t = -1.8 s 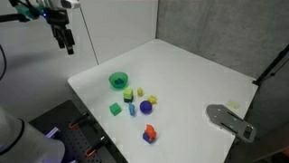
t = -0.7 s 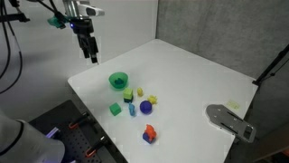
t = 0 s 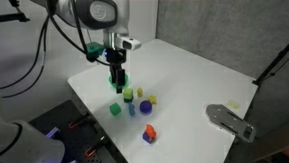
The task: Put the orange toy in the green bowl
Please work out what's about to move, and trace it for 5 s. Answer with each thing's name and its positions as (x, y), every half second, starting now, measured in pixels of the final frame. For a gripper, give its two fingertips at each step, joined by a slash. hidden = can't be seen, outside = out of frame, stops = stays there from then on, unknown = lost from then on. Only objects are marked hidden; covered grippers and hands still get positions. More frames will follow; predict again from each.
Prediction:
gripper: (119, 93)/(114, 84) (137, 122)/(134, 108) (148, 140)/(147, 123) (148, 140)/(147, 123) (147, 141)/(151, 124) (143, 144)/(152, 128) (143, 141)/(153, 127) (143, 138)/(153, 124) (145, 139)/(153, 128) (149, 135)/(152, 130) (149, 131)/(151, 127)

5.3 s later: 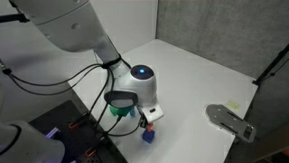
orange toy: (148, 124) (138, 110) (131, 101) (127, 97) (126, 90) (125, 86) (124, 84) (124, 84) (123, 83) (123, 83) (125, 83)
gripper: (148, 124)/(149, 121) (140, 108)/(140, 106) (130, 98)/(130, 96) (129, 98)/(129, 95) (128, 88)/(127, 86) (125, 82)/(124, 81) (126, 80)/(124, 80) (126, 81)/(124, 80) (123, 79)/(121, 79) (123, 78)/(121, 78) (126, 80)/(124, 80)

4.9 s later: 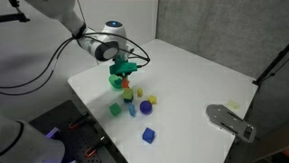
orange toy: (125, 83) (126, 85) (127, 87) stops
gripper: (125, 79)/(123, 79) (127, 81)/(125, 81) (126, 83)/(125, 84) (126, 84)/(125, 85) (130, 82)/(121, 85) (133, 76)/(120, 80) (133, 69)/(119, 70) (129, 68)/(114, 65) (114, 68)/(101, 60) (108, 60)/(95, 51) (109, 58)/(96, 49)

